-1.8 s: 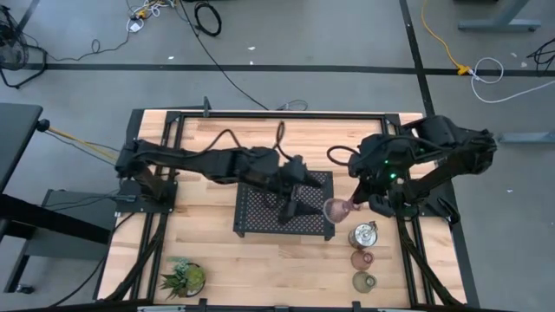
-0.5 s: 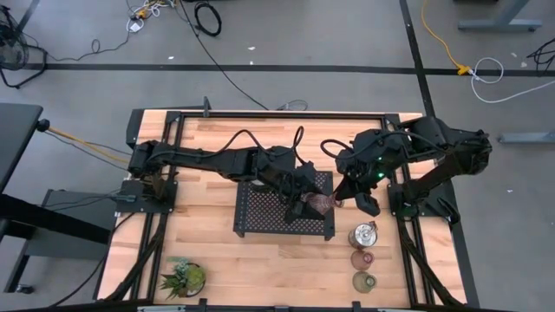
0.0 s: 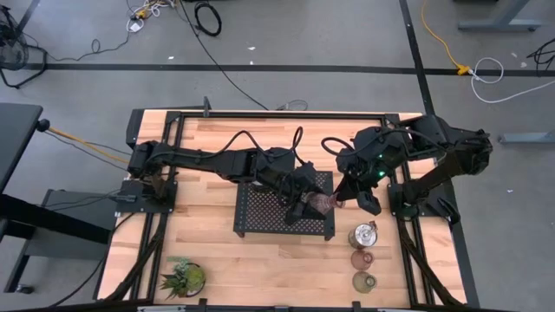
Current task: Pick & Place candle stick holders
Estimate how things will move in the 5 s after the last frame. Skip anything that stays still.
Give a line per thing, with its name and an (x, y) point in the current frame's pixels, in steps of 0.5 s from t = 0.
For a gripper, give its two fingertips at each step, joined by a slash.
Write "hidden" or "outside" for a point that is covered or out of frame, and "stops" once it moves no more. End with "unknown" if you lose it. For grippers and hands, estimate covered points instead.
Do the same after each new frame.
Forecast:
pink glass candlestick holder: (323, 203) (323, 191) (299, 183) (266, 187) (254, 204) (253, 210) (256, 215) (261, 212) stops
robot's left gripper: (330, 197)/(327, 215) (327, 186)/(326, 205) (305, 177)/(309, 196) (267, 176)/(278, 192) (246, 200)/(256, 212) (244, 209)/(255, 223) (260, 206)/(270, 221) (260, 204)/(267, 219) (262, 201)/(270, 216) stops
robot's right gripper: (335, 201)/(335, 198) (345, 192)/(344, 187) (360, 175)/(360, 167) (369, 173)/(368, 166) (367, 164)/(368, 157) (355, 154)/(356, 148) stops

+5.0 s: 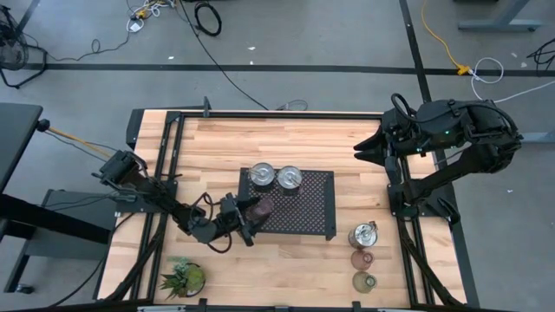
robot's left gripper: (262, 198)/(271, 214) (262, 199)/(270, 212) (264, 201)/(272, 216) (249, 203)/(258, 217) (239, 203)/(247, 218) stops
robot's right gripper: (353, 156)/(354, 149) (353, 156)/(354, 149) (354, 157)/(355, 150) (368, 189)/(369, 183) (366, 231)/(368, 225) (368, 251)/(372, 241) (363, 247)/(369, 230) (363, 241)/(372, 224) (362, 241)/(370, 225) (363, 234)/(371, 218) (363, 235)/(370, 219)

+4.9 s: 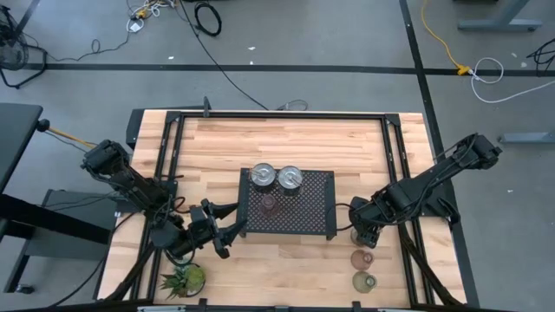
silver-topped glass candle holder: (363, 236) (363, 236) (363, 236) (363, 236) (362, 236) (359, 233) (350, 222) (342, 211) (328, 193) (320, 184) (319, 183)
robot's right gripper: (363, 235)/(370, 219) (363, 237)/(370, 220) (362, 237)/(370, 219) (363, 239)/(372, 219) (362, 243)/(371, 222) (362, 241)/(369, 224) (369, 228)/(377, 210) (356, 214)/(365, 195) (327, 198)/(333, 178) (324, 189)/(330, 169) (323, 191)/(329, 172)

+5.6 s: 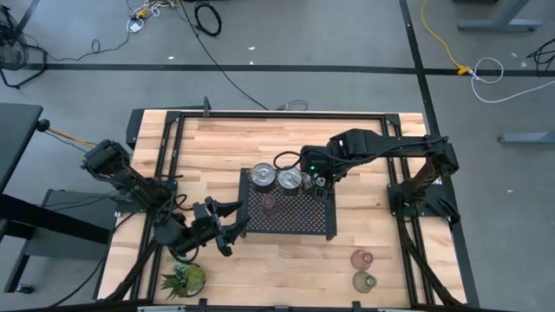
robot's right gripper: (317, 192)/(323, 171) (318, 193)/(324, 170) (318, 193)/(324, 170) (317, 191)/(322, 168) (314, 190)/(319, 166) (321, 184)/(329, 160) (320, 194)/(326, 171) (318, 203)/(323, 180) (316, 214)/(321, 191) (348, 232)/(351, 207) (352, 265)/(359, 239)

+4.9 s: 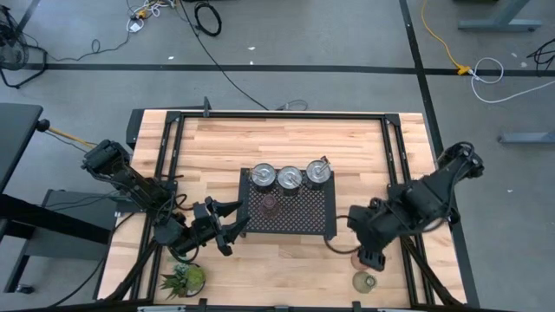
pink glass candlestick holder: (362, 260) (362, 260) (362, 260) (362, 260) (362, 260) (371, 240) (343, 226) (306, 218) (296, 214) (292, 213) (290, 213)
robot's right gripper: (359, 257)/(365, 230) (370, 278)/(378, 255) (368, 263)/(376, 244) (369, 259)/(378, 242) (375, 256)/(376, 255) (380, 240)/(380, 240) (359, 221)/(359, 221) (319, 215)/(319, 215) (306, 210)/(306, 209) (302, 210)/(302, 208) (298, 210)/(298, 208)

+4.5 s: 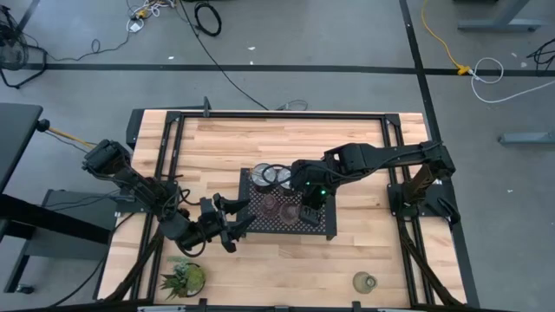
robot's right gripper: (302, 210)/(302, 208) (298, 210)/(298, 208) (297, 206)/(298, 202) (293, 201)/(295, 196) (302, 203)/(304, 198) (346, 210)/(348, 204) (368, 247)/(370, 242) (369, 281)/(372, 276) (369, 285)/(372, 281) (377, 285)/(380, 280) (374, 285)/(377, 281)

